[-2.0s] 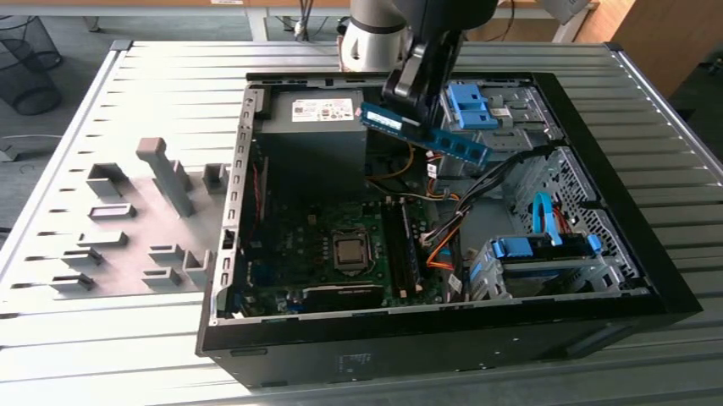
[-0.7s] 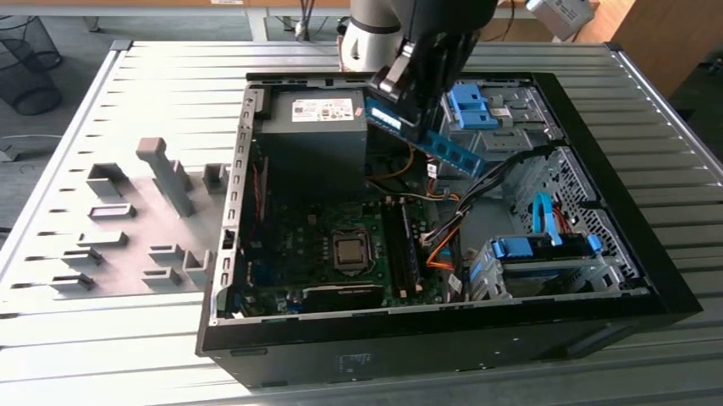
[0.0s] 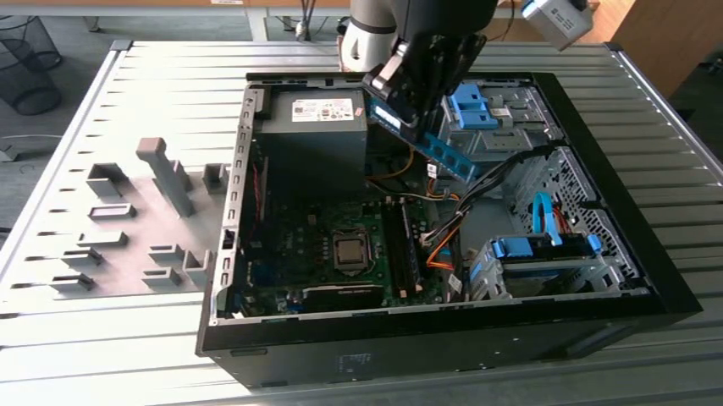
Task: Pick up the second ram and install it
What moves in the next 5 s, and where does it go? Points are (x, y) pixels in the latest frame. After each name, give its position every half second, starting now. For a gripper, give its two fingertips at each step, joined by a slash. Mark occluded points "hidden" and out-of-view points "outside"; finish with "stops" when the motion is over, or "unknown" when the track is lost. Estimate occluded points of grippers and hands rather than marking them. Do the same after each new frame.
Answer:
blue RAM module: (424, 142) (423, 145) (422, 148) (421, 150) (420, 152) (419, 154) (418, 155) stops

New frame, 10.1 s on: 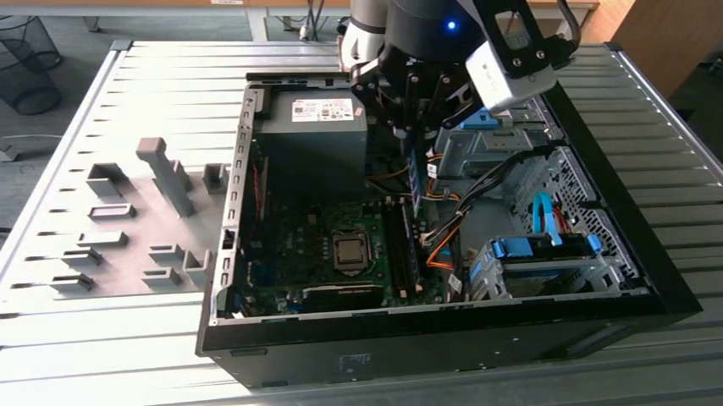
blue RAM module: (413, 171) (413, 177) (412, 183) (411, 189) (411, 192) (411, 193) stops
gripper: (417, 169)/(413, 169) (415, 173)/(412, 173) (414, 178)/(410, 178) (413, 184)/(410, 184) (413, 188)/(410, 188) stops

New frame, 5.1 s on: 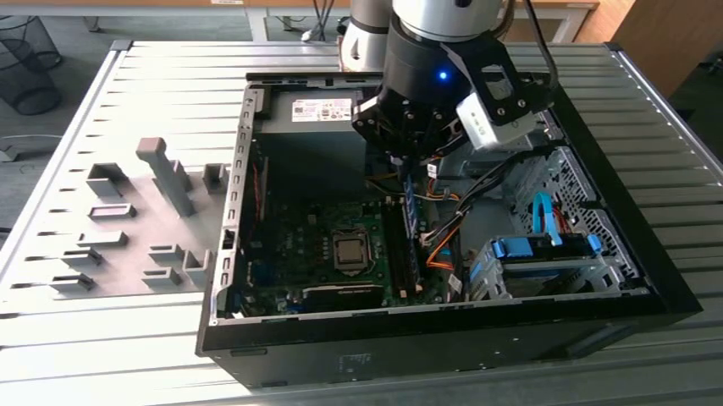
blue RAM module: (410, 198) (411, 201) (411, 205) (410, 211) (410, 216) (410, 221) (409, 225) (409, 227) stops
gripper: (412, 193)/(409, 193) (413, 195)/(409, 195) (414, 199)/(411, 199) (412, 204)/(409, 204) (411, 209)/(408, 209) (410, 213)/(407, 214) (409, 217)/(406, 217) (409, 220)/(405, 220) (408, 220)/(405, 220) (408, 223)/(405, 223) (407, 226)/(404, 226)

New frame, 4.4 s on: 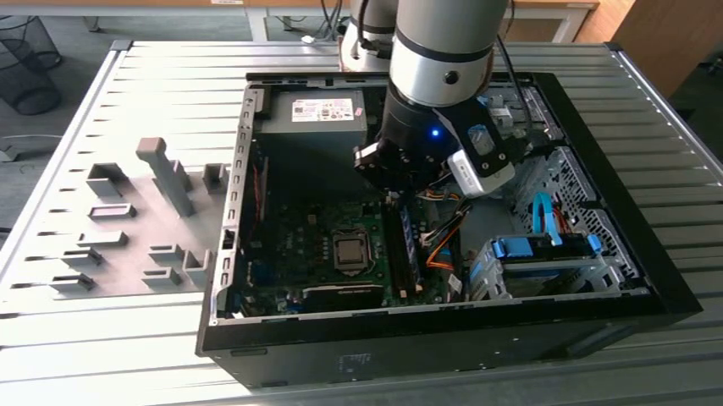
blue RAM module: (408, 230) (408, 231) (408, 233) (408, 234) (408, 236) (408, 237) (407, 238) (406, 241) (406, 244) stops
gripper: (408, 222)/(405, 222) (407, 226)/(404, 226) (407, 227)/(404, 227) (407, 227)/(404, 227) (406, 227)/(403, 227) (406, 229)/(403, 229) (406, 229)/(403, 229) (405, 232)/(402, 232) (405, 239)/(402, 239) stops

